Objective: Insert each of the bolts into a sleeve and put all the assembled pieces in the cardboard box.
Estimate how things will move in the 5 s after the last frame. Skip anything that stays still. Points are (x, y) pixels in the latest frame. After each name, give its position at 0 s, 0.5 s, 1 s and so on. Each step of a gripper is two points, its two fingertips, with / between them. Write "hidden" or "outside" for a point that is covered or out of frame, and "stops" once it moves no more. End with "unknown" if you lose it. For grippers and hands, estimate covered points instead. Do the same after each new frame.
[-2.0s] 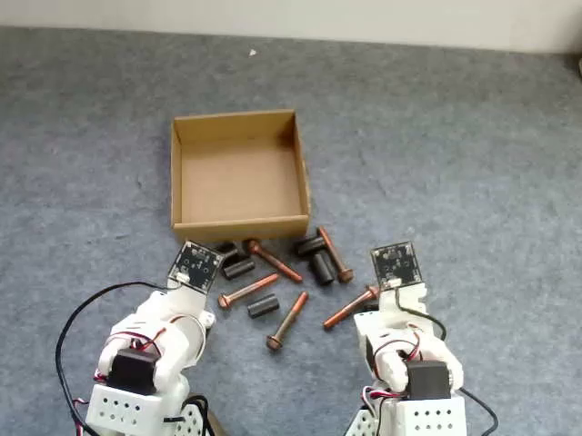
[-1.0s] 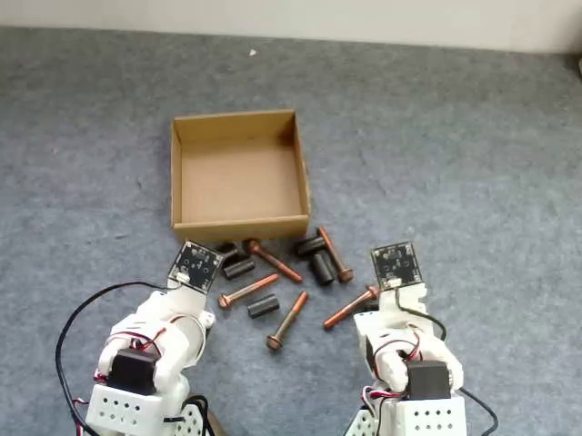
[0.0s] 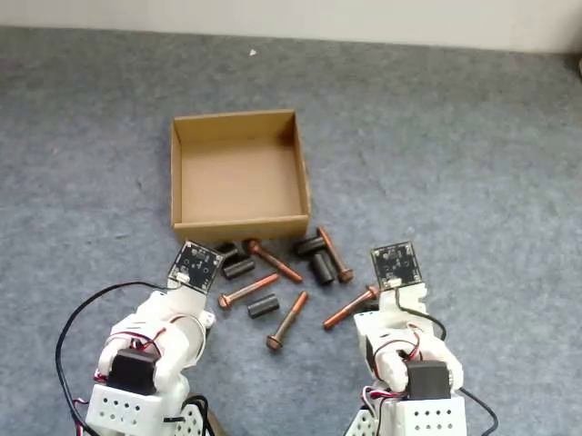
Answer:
black sleeve: (321, 268) (321, 268) (321, 268) (321, 268) (321, 268) (321, 268) (321, 268) (321, 268) (322, 269) (334, 274) (361, 282)
left gripper: (196, 301)/(202, 303) (177, 297)/(182, 299) (156, 296)/(162, 297) (156, 296)/(162, 297) (156, 296)/(162, 297) (156, 296)/(162, 297) (156, 296)/(162, 297) (156, 296)/(162, 297) (156, 296)/(162, 297) (149, 296)/(155, 296) (131, 294)/(137, 294)
right gripper: (370, 306)/(377, 305) (384, 295)/(391, 295) (398, 268)/(405, 268) (400, 231)/(414, 228) (315, 255)/(337, 246) (313, 264)/(336, 256) (313, 272)/(336, 263) (314, 273)/(339, 264) (314, 274)/(337, 265) (325, 277)/(344, 271) (352, 284)/(370, 279)

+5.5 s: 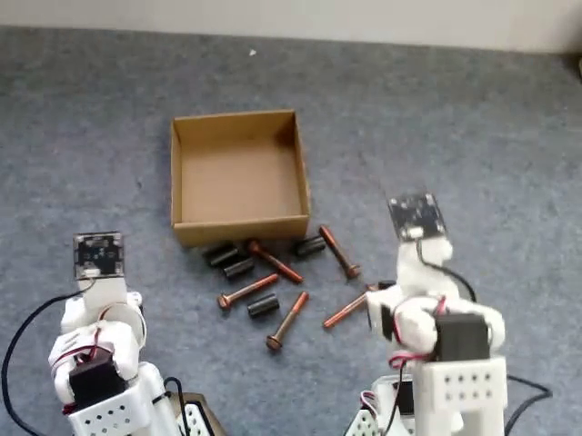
black sleeve: (387, 289) (409, 283) (429, 278) (447, 274) (455, 272) (455, 272) (455, 272) (451, 271) (430, 267) (396, 253) (362, 239)
left gripper: (113, 292)/(119, 292) (147, 260)/(157, 263) (194, 239)/(207, 246) (291, 260)/(307, 277) (337, 280)/(354, 300) (347, 293)/(360, 309) (351, 296)/(358, 306) (341, 280)/(349, 291) (293, 252)/(301, 263) (254, 230)/(266, 235) (215, 209)/(230, 208)
right gripper: (378, 292)/(397, 288) (399, 285)/(419, 286) (418, 278)/(439, 285) (435, 271)/(457, 282) (442, 269)/(464, 282) (442, 269)/(464, 282) (442, 269)/(464, 282) (438, 268)/(460, 280) (417, 265)/(440, 273) (383, 253)/(406, 257) (348, 240)/(372, 241)

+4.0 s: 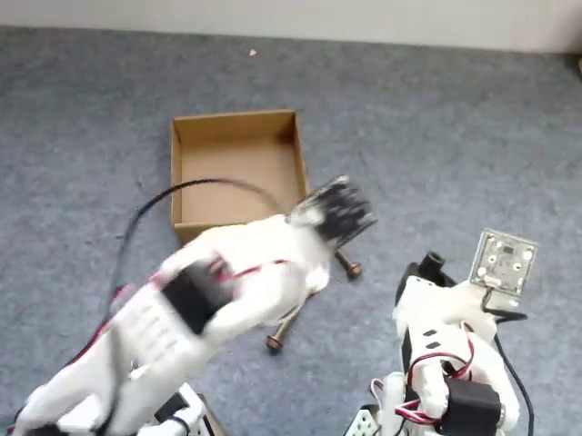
black sleeve: (430, 267) (396, 253) (362, 239) (327, 225) (303, 234) (278, 243) (262, 248) (261, 249) (261, 250) (263, 251) (266, 252)
copper bolt: hidden hidden hidden (194, 199) (214, 206) (234, 213) (247, 217) (247, 216) (250, 222) (258, 236) (266, 251)
left gripper: (293, 252)/(301, 263) (254, 230)/(266, 235) (215, 209)/(230, 208) (176, 188)/(195, 181) (197, 194)/(216, 187) (218, 199)/(237, 193) (231, 202)/(250, 197) (232, 201)/(250, 196) (237, 207)/(257, 204) (247, 224)/(272, 227) (257, 241)/(286, 249)
right gripper: (417, 265)/(440, 273) (383, 253)/(406, 257) (348, 240)/(372, 241) (314, 228)/(337, 224) (290, 238)/(312, 229) (266, 248)/(286, 233) (251, 255)/(270, 236) (250, 255)/(268, 237) (251, 255)/(269, 237) (254, 254)/(273, 237) (257, 253)/(277, 236)

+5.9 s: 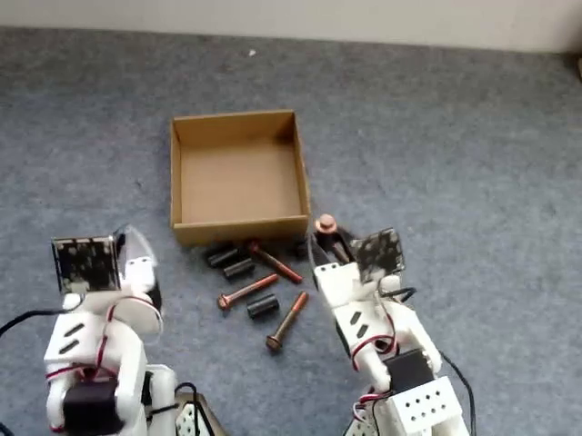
black sleeve: (326, 238) (332, 205) (296, 153) (286, 169) hidden hidden hidden (291, 186) (291, 186) (291, 186) hidden
copper bolt: (326, 236) (332, 203) (296, 151) (283, 163) (283, 171) (286, 170) stops
black sleeve: (263, 306) (263, 306) (263, 306) (263, 306) (263, 306) (263, 306) (263, 306) hidden hidden hidden (303, 295)
left gripper: (115, 234)/(129, 227) (115, 282)/(133, 282) (116, 282)/(135, 282) (116, 282)/(135, 282) (116, 282)/(135, 282) (113, 283)/(131, 282) stops
right gripper: (312, 235)/(337, 230) (317, 210)/(343, 206) (285, 159)/(307, 154) (274, 163)/(295, 159) (273, 191)/(305, 182) (275, 250)/(304, 247) (266, 292)/(293, 292) (248, 301)/(276, 303) (250, 304)/(278, 306) (265, 304)/(287, 304) (285, 296)/(305, 295)

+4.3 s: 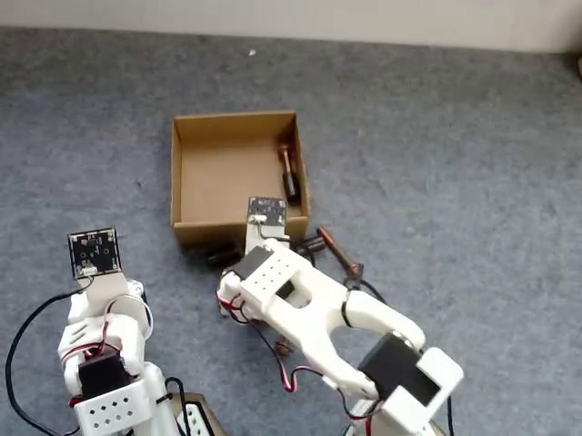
black sleeve: hidden hidden (312, 298) (353, 309) (381, 312) (396, 316) stops
left gripper: (111, 283)/(129, 282) (111, 283)/(129, 282) (111, 283)/(129, 282) (112, 279)/(131, 279) (126, 259)/(148, 268) (175, 254)/(200, 264) (221, 253)/(246, 260) (248, 256)/(272, 260) (254, 260)/(278, 260) (256, 258)/(274, 255) (263, 253)/(276, 251)
right gripper: (256, 307)/(279, 308) (277, 299)/(298, 298) (302, 295)/(322, 293) (343, 306)/(363, 304) (372, 308)/(391, 310) (387, 310)/(406, 315) stops

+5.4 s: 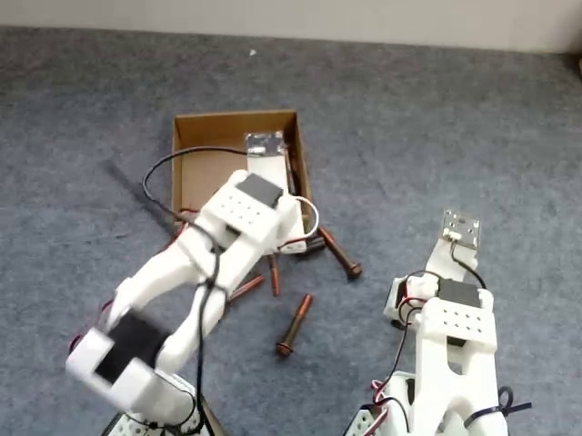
black sleeve: (399, 315) hidden (347, 257) (305, 270) (266, 280) (256, 278) (256, 276) (256, 276) (257, 278) (273, 281) (326, 264)
copper bolt: (273, 263) (235, 244) (217, 230) (207, 223) (210, 225) (225, 233) (234, 240) (247, 255) (258, 270) (275, 279) (327, 263)
left gripper: (265, 245)/(277, 244) (222, 225)/(236, 223) (204, 213)/(221, 209) (190, 209)/(209, 202) (190, 215)/(210, 204) (206, 223)/(227, 214) (216, 229)/(238, 223) (231, 241)/(254, 241) (235, 250)/(263, 256) (188, 245)/(234, 253) (129, 254)/(172, 247)
right gripper: (390, 310)/(409, 315) (381, 272)/(401, 274) (342, 254)/(365, 252) (292, 269)/(313, 258) (253, 282)/(272, 265) (242, 280)/(262, 261) (242, 277)/(262, 258) (244, 278)/(264, 258) (246, 280)/(266, 259) (260, 283)/(280, 262) (313, 267)/(336, 252)

